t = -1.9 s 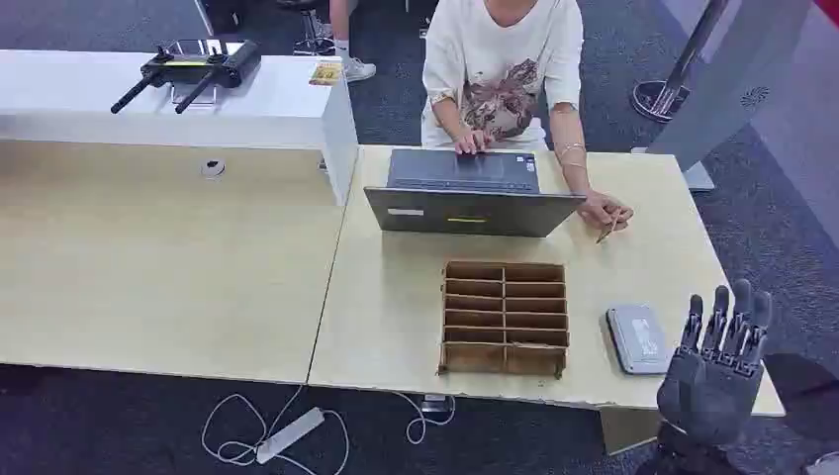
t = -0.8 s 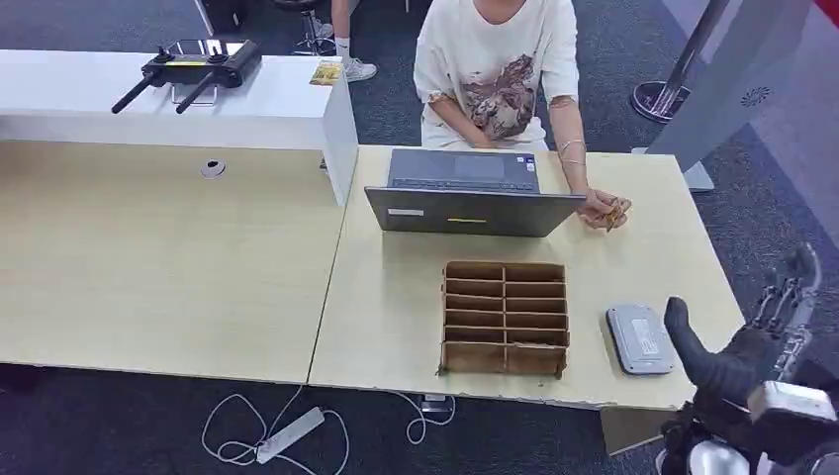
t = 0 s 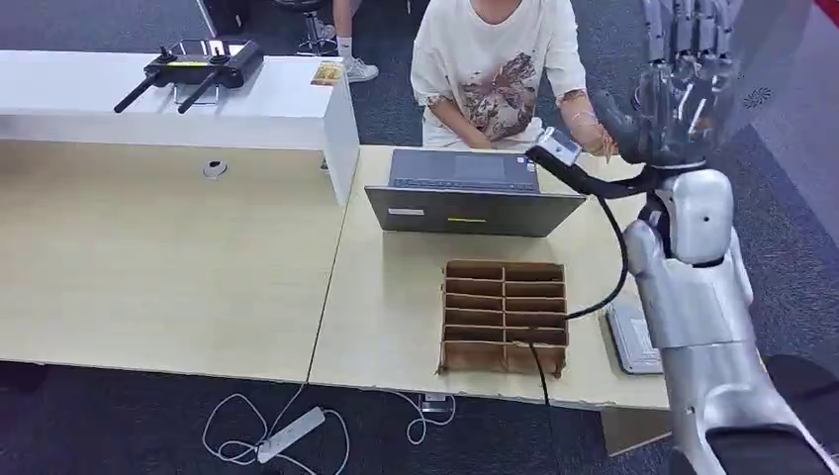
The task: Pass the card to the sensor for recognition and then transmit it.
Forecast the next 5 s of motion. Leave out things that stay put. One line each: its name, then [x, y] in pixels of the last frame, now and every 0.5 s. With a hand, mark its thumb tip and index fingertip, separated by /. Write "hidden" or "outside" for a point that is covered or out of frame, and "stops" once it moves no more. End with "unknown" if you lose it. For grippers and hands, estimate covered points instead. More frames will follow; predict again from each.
yellow printed card: [607, 147] hidden [569, 75] [570, 67] [577, 56] [592, 28] [610, 10] [612, 28] [657, 56] [673, 117] [690, 177]
robot hand: [600, 93]/[650, 0] [574, 62]/[577, 0] [577, 66]/[573, 0] [579, 64]/[578, 28] [585, 52]/[590, 30] [603, 29]/[617, 9] [625, 15]/[642, 1] [631, 28]/[646, 13] [676, 59]/[694, 45] [694, 120]/[708, 105] [712, 181]/[723, 166]
human hand on the right: [604, 139]/[600, 152] [577, 62]/[589, 63] [569, 64]/[580, 70] [567, 69]/[577, 72] [570, 68]/[581, 72] [603, 124]/[607, 146] [577, 169]/[589, 184] [565, 181]/[573, 192] stops

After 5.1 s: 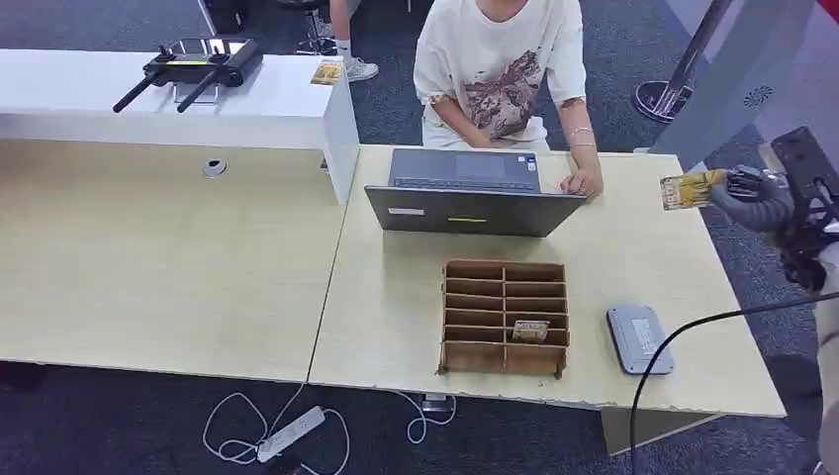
yellow printed card: [694, 189] [695, 220] [700, 253] [715, 294] [710, 315] [692, 312] [667, 320] [646, 330] [645, 332] [640, 314] [665, 237]
robot hand: [716, 193]/[726, 178] [716, 222]/[726, 208] [720, 253]/[730, 240] [736, 295]/[745, 283] [730, 318]/[740, 306] [712, 313]/[721, 301] [686, 320]/[693, 308] [664, 328]/[669, 315] [661, 330]/[666, 317] [659, 314]/[665, 301] [687, 237]/[696, 224]

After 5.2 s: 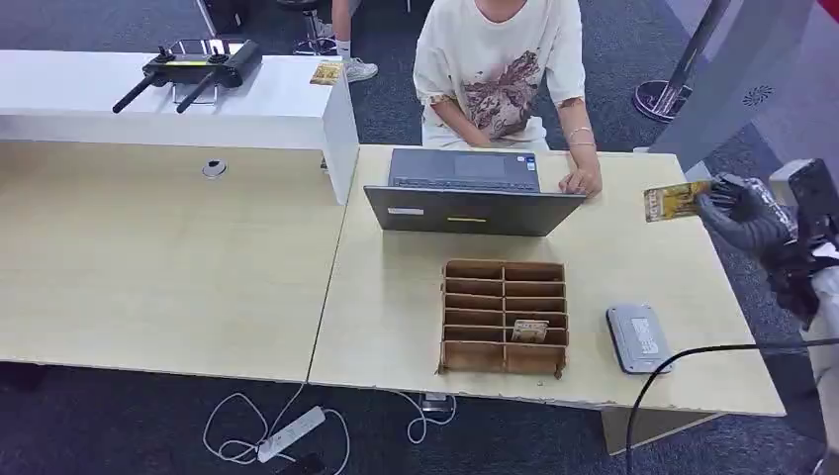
yellow printed card: [678, 201] [664, 104] [571, 64] [532, 72] [513, 89] [516, 92] [527, 89] [544, 87] [559, 117] [575, 148] [590, 178]
robot hand: [701, 201]/[712, 188] [689, 105]/[702, 91] [584, 61]/[591, 41] [544, 71]/[544, 50] [527, 92]/[519, 71] [536, 97]/[524, 60] [552, 94]/[526, 29] [606, 68]/[608, 0] [645, 132]/[646, 79] [685, 195]/[684, 158] [725, 258]/[722, 237]
human hand on the left: [496, 142]/[493, 152] [496, 142]/[493, 152] [496, 142]/[493, 152] [496, 142]/[493, 152] [496, 143]/[493, 152] [496, 143]/[493, 152] [497, 143]/[494, 152] [497, 143]/[494, 152] [498, 100]/[494, 104] [499, 56]/[494, 55] [501, 13]/[494, 7]
human hand on the right: [562, 182]/[570, 192] [562, 182]/[570, 192] [562, 182]/[570, 192] [547, 149]/[555, 160] [528, 108]/[536, 119] [516, 96]/[520, 109] [524, 94]/[531, 106] [549, 92]/[551, 105] [561, 120]/[566, 133] [573, 148]/[581, 160] [585, 176]/[596, 188]

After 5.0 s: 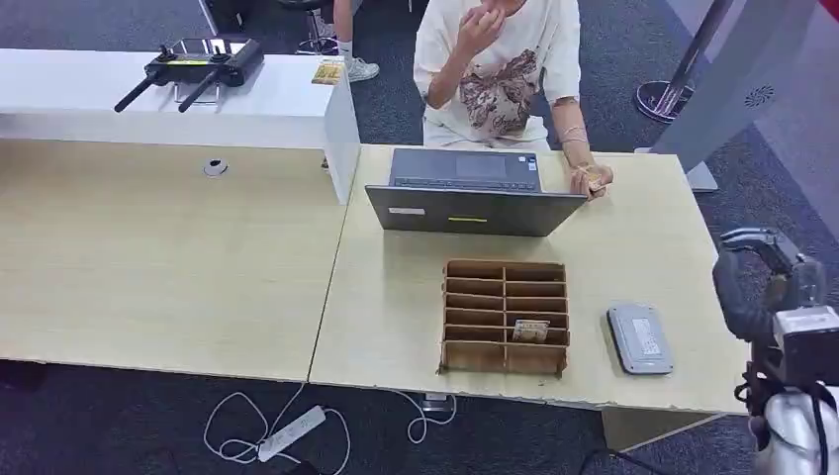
robot hand: [725, 258]/[722, 237] [659, 356]/[700, 289] [590, 370]/[607, 302] [567, 360]/[575, 299] [555, 348]/[562, 294] [543, 337]/[548, 289] [542, 340]/[546, 294] [541, 341]/[544, 304] [541, 340]/[541, 313] stops
human hand on the left: [501, 13]/[494, 7] [500, 4]/[497, 0] [492, 10]/[491, 0] [462, 55]/[460, 52] [426, 108]/[424, 117] [391, 161]/[388, 182] [391, 162]/[389, 182] [391, 163]/[389, 182] [391, 163]/[389, 182] stops

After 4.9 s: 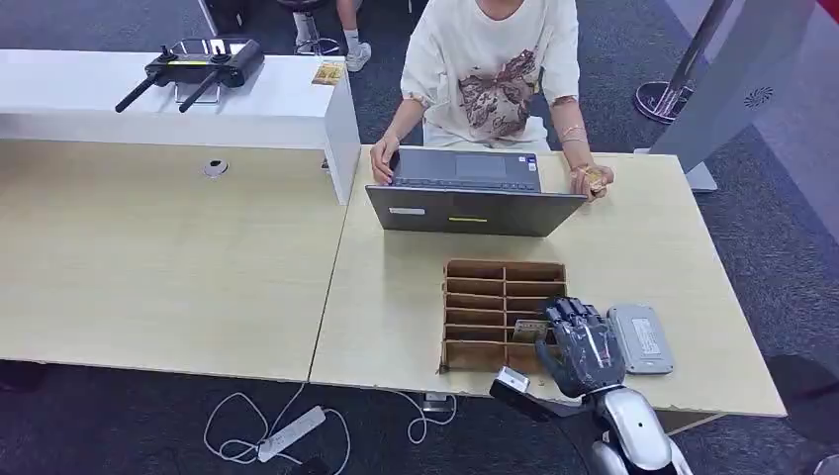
beige printed card: [530, 332] [531, 336] [529, 337] [528, 336] [529, 332] [533, 327] [540, 323] [537, 318] [537, 294] [527, 241] [510, 177]
robot hand: [540, 341]/[544, 308] [539, 337]/[541, 323] [535, 339]/[537, 326] [534, 340]/[536, 328] [537, 337]/[540, 325] [545, 333]/[547, 321] [553, 328]/[553, 316] [554, 324]/[556, 312] [559, 300]/[558, 289] [548, 247]/[547, 236] [529, 182]/[528, 169]

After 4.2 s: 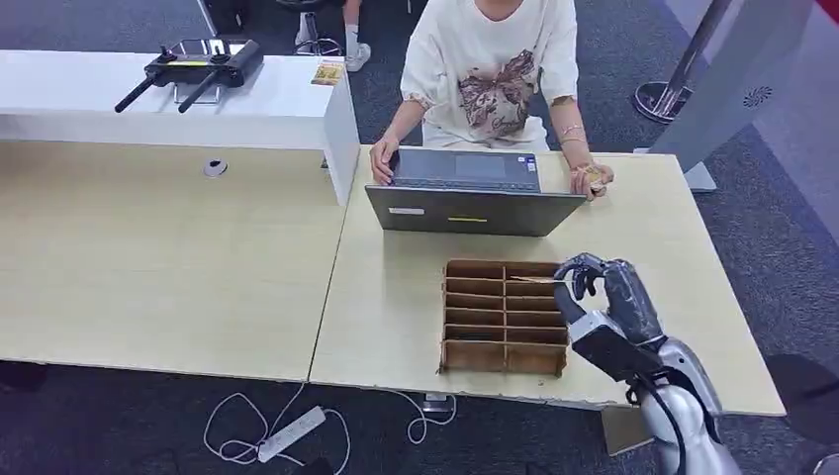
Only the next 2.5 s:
beige printed card: [537, 279] [520, 215] [503, 151] [486, 87] hidden hidden
robot hand: [560, 286]/[558, 276] [541, 221]/[540, 209] [521, 156]/[521, 143] [502, 91]/[502, 76] [518, 82]/[519, 67] [534, 74]/[535, 57]
human hand on the right: [586, 177]/[598, 189] [579, 178]/[589, 190] [573, 179]/[581, 191] [566, 180]/[573, 192] [542, 139]/[545, 150] [519, 97]/[517, 109]

